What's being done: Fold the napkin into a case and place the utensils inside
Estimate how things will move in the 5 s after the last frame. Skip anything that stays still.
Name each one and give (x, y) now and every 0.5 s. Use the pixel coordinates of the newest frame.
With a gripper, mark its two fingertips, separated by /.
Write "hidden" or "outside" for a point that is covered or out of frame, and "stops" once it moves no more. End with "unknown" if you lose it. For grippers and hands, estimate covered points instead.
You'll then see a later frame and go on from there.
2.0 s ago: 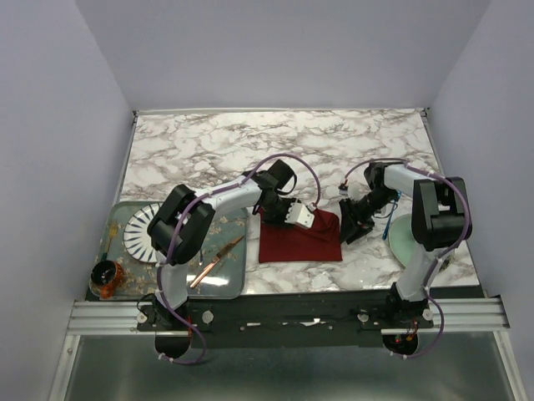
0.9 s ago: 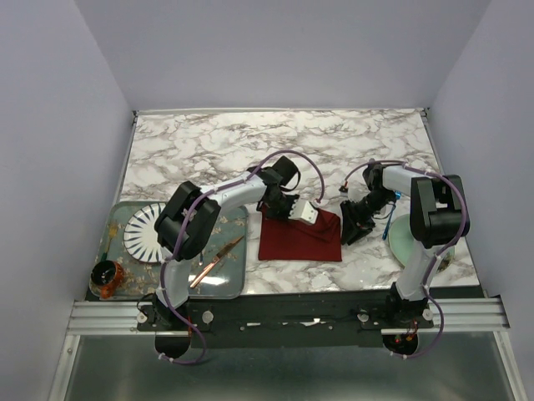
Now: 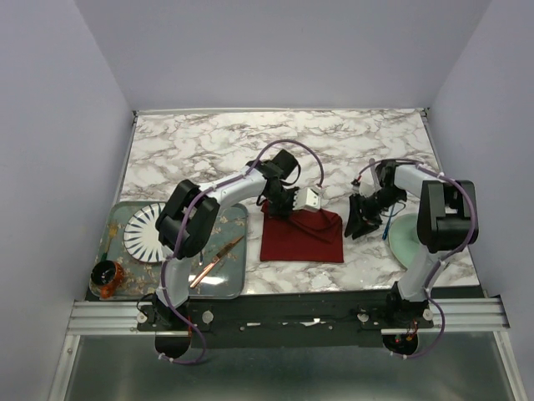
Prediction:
robot's left gripper: (287, 219)/(287, 219) (289, 215)/(289, 215) (294, 220)/(294, 220) (292, 232)/(292, 232) (292, 232)/(292, 232) (292, 232)/(292, 232) (292, 232)/(292, 232) (293, 232)/(293, 232) (288, 213)/(290, 220) (283, 220)/(286, 222) (287, 206)/(293, 208)
robot's right gripper: (346, 235)/(352, 237) (345, 241)/(347, 242) (344, 240)/(345, 240) (345, 237)/(347, 238) (342, 196)/(350, 199) (329, 203)/(337, 204) (334, 213)/(334, 213) (337, 229)/(337, 229) stops

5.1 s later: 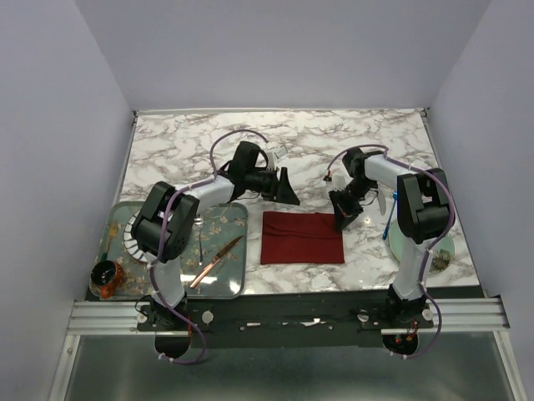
robot's left gripper: (293, 201)/(301, 202) (302, 221)/(309, 216) (301, 213)/(303, 212) (326, 213)/(326, 213) (325, 219)/(326, 219) (316, 210)/(319, 209) (322, 221)/(322, 221) (321, 221)/(321, 221) (320, 220)/(322, 220) (299, 215)/(301, 214) (290, 229)/(292, 228)
robot's right gripper: (337, 231)/(337, 231) (338, 231)/(338, 231) (338, 231)/(338, 231) (339, 232)/(339, 232) (339, 232)/(339, 232) (340, 231)/(340, 231) (338, 230)/(343, 228) (328, 206)/(333, 207) (331, 230)/(335, 231) stops

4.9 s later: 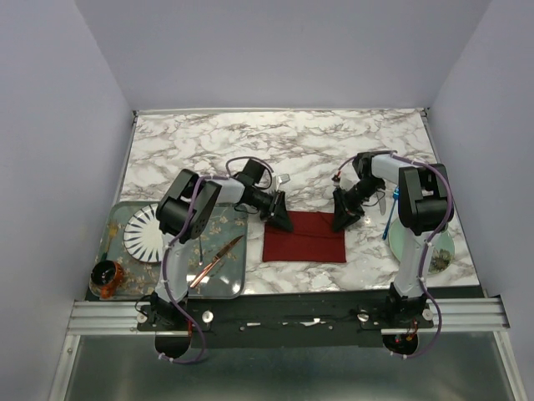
robot's left gripper: (290, 229)/(292, 228) (281, 220)/(286, 224) (286, 242)/(286, 257) (293, 249)/(293, 251) (297, 260)/(297, 260) (291, 248)/(289, 261) (278, 262)/(275, 280) (286, 260)/(284, 269) (289, 262)/(289, 262) (294, 243)/(294, 243) (289, 230)/(289, 230)

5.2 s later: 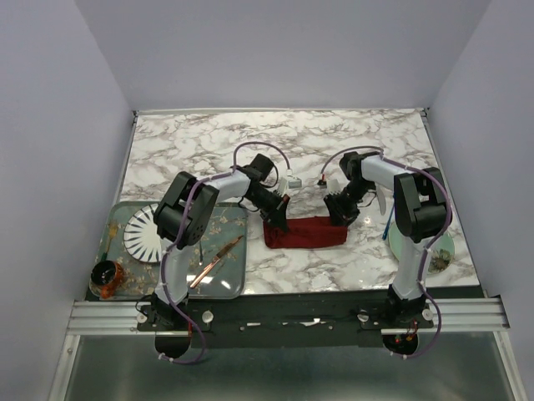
dark red cloth napkin: (305, 232) (302, 244) stops
robot's left gripper: (288, 232)/(288, 232) (284, 244)/(284, 244) (282, 247)/(282, 247) (282, 246)/(282, 246) (282, 246)/(282, 246) (282, 246)/(282, 246) (281, 246)/(281, 246) (280, 243)/(280, 244) (279, 233)/(281, 234) (289, 216)/(292, 217) (297, 232)/(299, 234)
robot's right gripper: (333, 235)/(336, 234) (331, 245)/(333, 245) (331, 223)/(336, 221) (327, 228)/(329, 215) (321, 254)/(318, 244) (318, 251)/(315, 243) (316, 249)/(316, 249) (315, 246)/(315, 246) stops

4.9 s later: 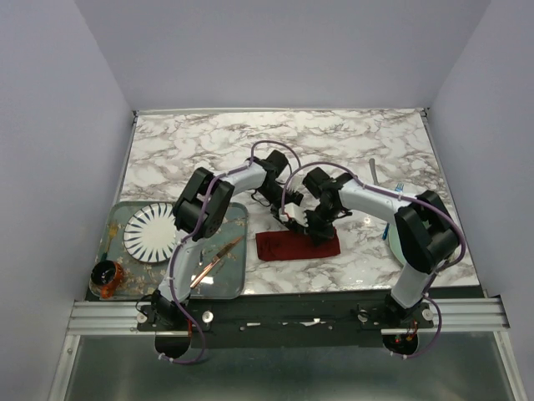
dark red cloth napkin: (298, 245) (299, 244) (299, 244) (299, 244) (305, 236) (305, 235) (305, 234) (305, 233) (302, 232) (302, 230) (303, 228)
robot's left gripper: (295, 230)/(298, 232) (299, 235)/(299, 235) (298, 234)/(298, 235) (270, 203)/(274, 204) (253, 200)/(258, 203) (294, 228)/(298, 229) (290, 231)/(294, 230) (291, 230)/(294, 228) (287, 228)/(290, 227) (298, 217)/(301, 217) (292, 229)/(294, 227)
robot's right gripper: (315, 244)/(315, 244) (311, 235)/(311, 235) (312, 237)/(312, 237) (313, 237)/(313, 237) (320, 235)/(320, 235) (320, 234)/(320, 234) (320, 230)/(320, 230) (310, 220)/(314, 218) (316, 228)/(321, 232) (317, 227)/(322, 230) (317, 222)/(322, 224)

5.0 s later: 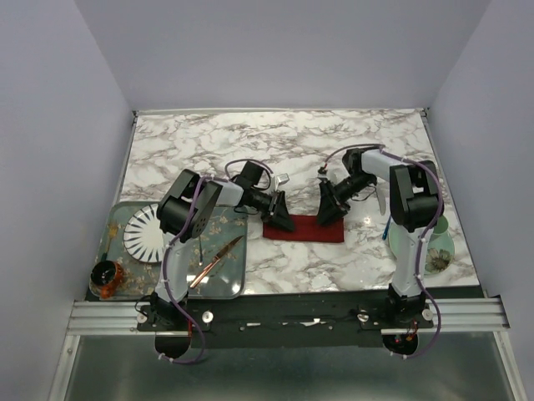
robot's left gripper: (292, 229)/(294, 227) (289, 229)/(292, 228) (298, 218)/(301, 217) (300, 220)/(308, 214) (297, 210)/(305, 207) (291, 223)/(301, 217) (289, 224)/(299, 219) (292, 189)/(302, 205) (322, 193)/(321, 216) (342, 213)/(338, 227) (340, 219)/(336, 232)
robot's right gripper: (317, 222)/(322, 224) (315, 228)/(319, 231) (319, 227)/(323, 231) (316, 222)/(326, 229) (315, 218)/(328, 227) (314, 209)/(324, 219) (317, 216)/(326, 228) (325, 196)/(330, 201) (343, 211)/(348, 213) (349, 213)/(354, 215) (350, 213)/(355, 216)

